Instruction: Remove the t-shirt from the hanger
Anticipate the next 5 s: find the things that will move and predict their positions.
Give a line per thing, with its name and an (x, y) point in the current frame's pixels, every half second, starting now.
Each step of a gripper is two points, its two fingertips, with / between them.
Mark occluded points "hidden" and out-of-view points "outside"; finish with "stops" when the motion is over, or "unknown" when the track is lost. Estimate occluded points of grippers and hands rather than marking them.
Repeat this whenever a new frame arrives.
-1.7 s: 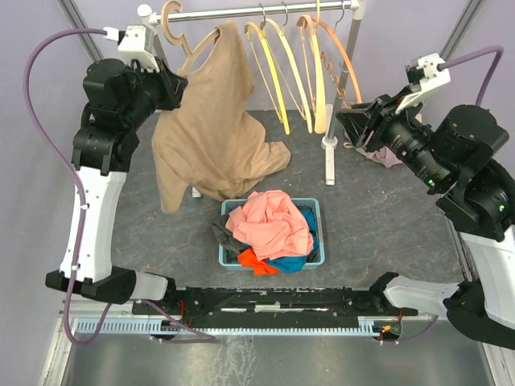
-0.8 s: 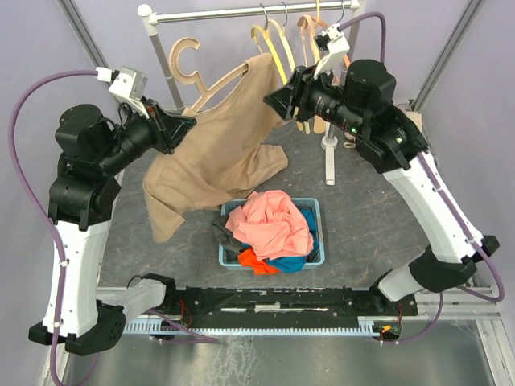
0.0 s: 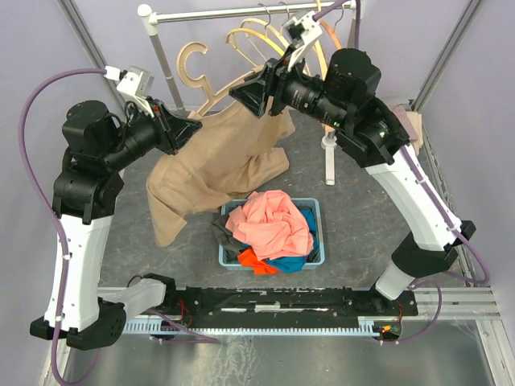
tan t-shirt: (217, 163) (217, 164) (218, 165) (219, 166) (220, 168) (218, 170) (217, 172) (217, 174) stops
beige hanger with large hook: (224, 116) (225, 117) (227, 118) (229, 119) (230, 120) (228, 124) (226, 127) (227, 129) (231, 129) stops
peach hanger: (316, 70) (325, 69) (331, 68) (331, 68) (327, 68) (325, 68) (322, 68) (318, 69) (316, 69) (319, 69) (321, 68)
robot's left gripper: (198, 122)/(200, 123) (200, 123)/(202, 124) (202, 124)/(204, 125) (204, 124)/(206, 125) (206, 124)/(208, 125) (208, 123)/(210, 124) (208, 122)/(213, 123) (204, 118)/(215, 122) (198, 123)/(208, 125) (199, 125)/(203, 127) (198, 127)/(206, 129)
robot's right gripper: (231, 90)/(245, 80) (213, 103)/(228, 90) (210, 101)/(226, 89) (208, 96)/(214, 92) (211, 96)/(215, 93) (212, 96)/(216, 93) (204, 105)/(208, 102) (207, 107)/(211, 104) (213, 105)/(217, 102) stops

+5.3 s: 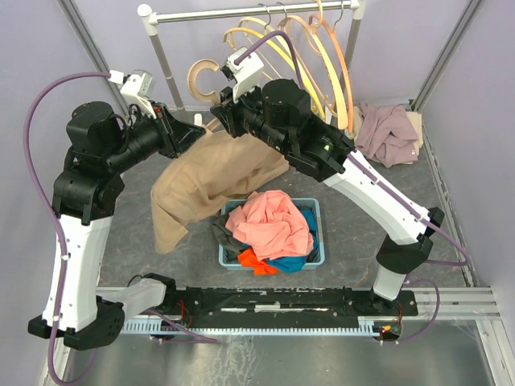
robot's left gripper: (201, 128)/(203, 129) (201, 127)/(204, 128) (201, 126)/(205, 127) (200, 124)/(205, 126) (202, 125)/(202, 125) (205, 118)/(205, 118) (210, 112)/(210, 112) (213, 110)/(216, 111) (198, 112)/(213, 115) (207, 129)/(218, 131) (212, 131)/(214, 132)

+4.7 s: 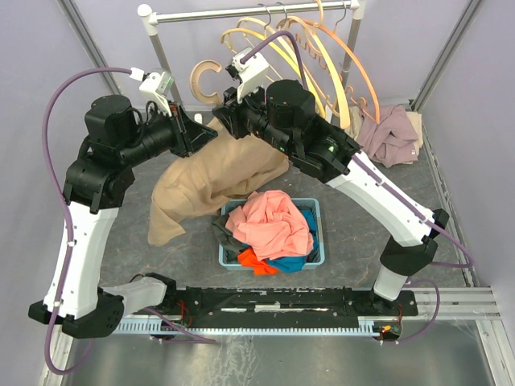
beige hanger with large hook: (235, 130) (230, 137) (225, 143) (225, 148) (225, 148) (226, 146) (228, 143) (226, 140) (222, 127) (216, 118) (208, 119)
robot's left gripper: (213, 131)/(215, 132) (208, 133)/(210, 133) (205, 141)/(206, 142) (205, 146)/(207, 147) (205, 147)/(206, 148) (205, 141)/(206, 142) (204, 143)/(205, 144) (202, 141)/(203, 142) (198, 131)/(200, 132) (196, 120)/(197, 120) (191, 121)/(192, 122)
robot's right gripper: (215, 110)/(219, 107) (232, 95)/(245, 87) (281, 105)/(298, 98) (278, 113)/(293, 110) (282, 105)/(288, 104) (298, 100)/(298, 100) (315, 96)/(315, 96) (314, 98)/(314, 98) (306, 100)/(306, 100) (296, 100)/(309, 99) (280, 80)/(292, 78)

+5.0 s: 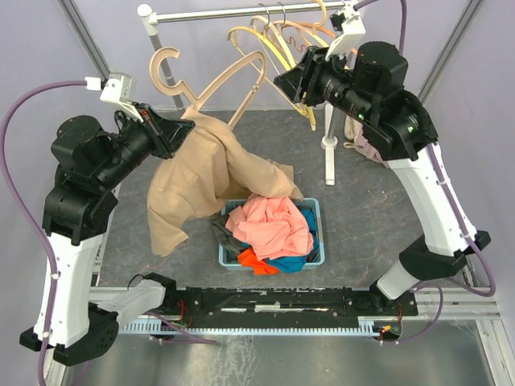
tan t-shirt: (213, 177) (217, 180) (217, 181) (217, 182) (216, 182) (219, 184) (222, 186) (221, 189) (222, 193) (223, 194) (220, 198)
beige hanger with large hook: (208, 119) (219, 121) (228, 122) (233, 124) (237, 125) (246, 124) (255, 122) (257, 123) (270, 114) (271, 115) (278, 110)
robot's left gripper: (191, 121)/(193, 121) (205, 125)/(207, 125) (210, 125)/(211, 125) (216, 130)/(217, 130) (217, 130)/(218, 131) (215, 135)/(218, 136) (209, 142)/(209, 142) (203, 147)/(204, 147) (199, 153)/(201, 154) (198, 154)/(198, 154) (187, 159)/(187, 159)
robot's right gripper: (276, 80)/(289, 77) (233, 94)/(248, 86) (211, 110)/(225, 100) (213, 106)/(224, 99) (215, 104)/(220, 101) (220, 107)/(224, 104) (235, 100)/(240, 97) (232, 105)/(236, 102) (246, 96)/(250, 93) (248, 95)/(252, 93) (255, 90)/(260, 87)

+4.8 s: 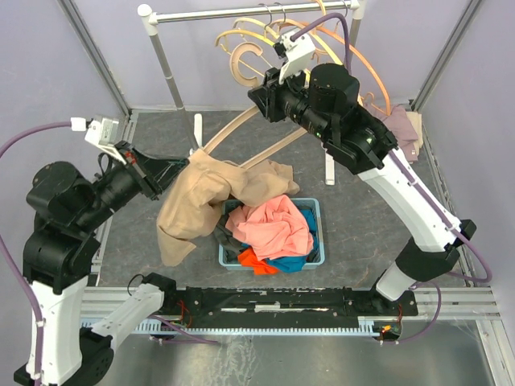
tan t-shirt: (220, 196) (221, 202) (224, 206) (233, 177) (229, 141) (220, 137) (232, 181) (249, 217) (260, 225) (252, 223) (254, 211)
beige hanger with large hook: (274, 111) (285, 107) (296, 98) (319, 96) (357, 96) (374, 98) (377, 99) (377, 100) (376, 99) (369, 100) (374, 102)
yellow hanger: (270, 64) (271, 65) (270, 67) (270, 71) (271, 73) (270, 74) (270, 75) (268, 76) (266, 76) (264, 76) (261, 75)
pale yellow hanger: (285, 58) (285, 61) (282, 65) (280, 68) (281, 70) (281, 71) (280, 73) (278, 73) stops
peach hanger: (327, 65) (326, 65) (325, 65) (325, 66) (325, 68) (323, 69) (322, 69) (319, 69) stops
robot's left gripper: (189, 157)/(189, 157) (192, 166)/(192, 166) (202, 173)/(202, 173) (219, 129)/(219, 129) (226, 60)/(226, 60) (202, 25)/(202, 25) (232, 107)/(232, 107) (264, 165)/(264, 165) (270, 208)/(270, 208) (294, 174)/(294, 174) (289, 136)/(289, 136)
robot's right gripper: (252, 91)/(257, 89) (262, 86)/(267, 84) (281, 67)/(287, 65) (313, 58)/(320, 57) (361, 57)/(368, 57) (385, 59)/(392, 60) (387, 59)/(394, 60) (385, 60)/(392, 61) (382, 60)/(389, 60) (376, 61)/(383, 62) (387, 64)/(394, 65)

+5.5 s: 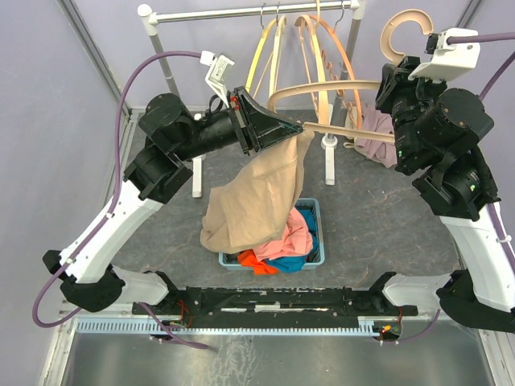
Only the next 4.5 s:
tan t-shirt: (257, 198) (251, 211) (256, 223) (262, 229) stops
beige hanger with large hook: (380, 105) (379, 105) (374, 104) (373, 104) (372, 103) (371, 103) (375, 101) (364, 105) (345, 119) (336, 127)
robot's left gripper: (302, 126)/(302, 126) (286, 138)/(286, 138) (269, 198)/(269, 198) (263, 217)/(263, 217) (272, 233)/(272, 233) (262, 218)/(281, 225) (233, 192)/(264, 200) (225, 139)/(258, 152) (245, 141)/(277, 161) (272, 154)/(287, 166)
robot's right gripper: (389, 65)/(396, 66) (388, 66)/(395, 67) (382, 66)/(389, 67) (381, 66)/(388, 66) (380, 66)/(388, 66) (377, 66)/(385, 66) (379, 63)/(387, 63) (358, 66)/(365, 64) (338, 80)/(344, 77) (325, 89)/(330, 85)

